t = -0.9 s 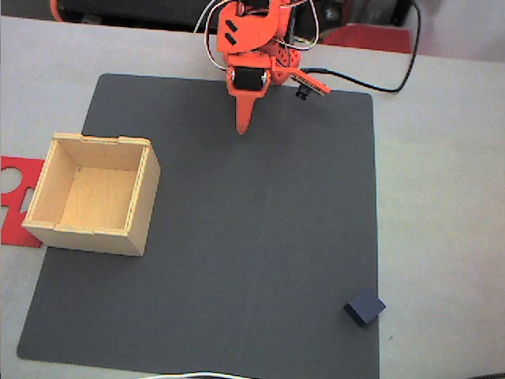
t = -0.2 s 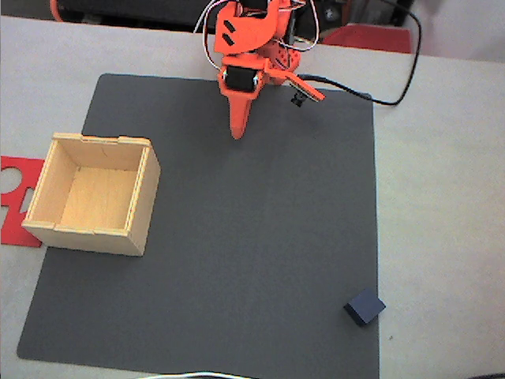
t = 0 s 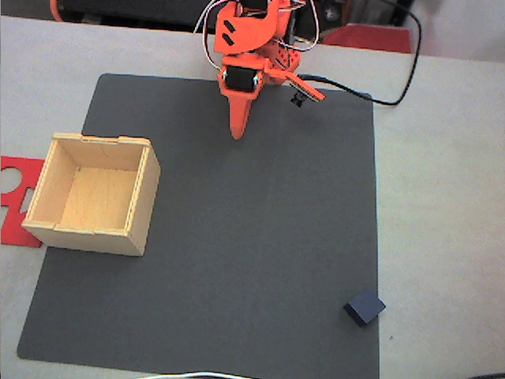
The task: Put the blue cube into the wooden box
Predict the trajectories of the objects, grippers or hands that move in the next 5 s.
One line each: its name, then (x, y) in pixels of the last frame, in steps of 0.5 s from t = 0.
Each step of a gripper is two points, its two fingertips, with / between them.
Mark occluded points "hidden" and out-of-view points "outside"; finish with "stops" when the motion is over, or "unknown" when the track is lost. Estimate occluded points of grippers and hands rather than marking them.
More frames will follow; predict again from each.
blue cube: (365, 307) (365, 307) (365, 307) (365, 307) (365, 307) (365, 307) (365, 307) (365, 307) (365, 307) (361, 306) (324, 300)
gripper: (236, 137)/(236, 137) (232, 143)/(232, 151) (210, 196)/(208, 223) (245, 260)/(266, 292) (286, 288)/(317, 320) (315, 281)/(349, 312) (326, 299)/(362, 329) (360, 284)/(405, 312) (345, 291)/(386, 322) (341, 297)/(364, 315) (333, 300)/(348, 313)

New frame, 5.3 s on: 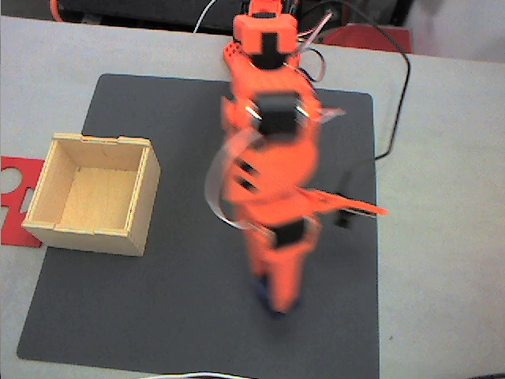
blue cube: (277, 295) (142, 210) (37, 145) (46, 158) (56, 171) (82, 189) (100, 201) (108, 206) (113, 209) (117, 212) (117, 212)
gripper: (259, 290)/(271, 305) (98, 180)/(90, 192) (44, 147)/(28, 157) (70, 179)/(55, 191) (60, 164)/(43, 174) (82, 182)/(67, 194) (101, 194)/(88, 207) (102, 195)/(84, 214) (98, 199)/(98, 199) (123, 98)/(123, 98) outside

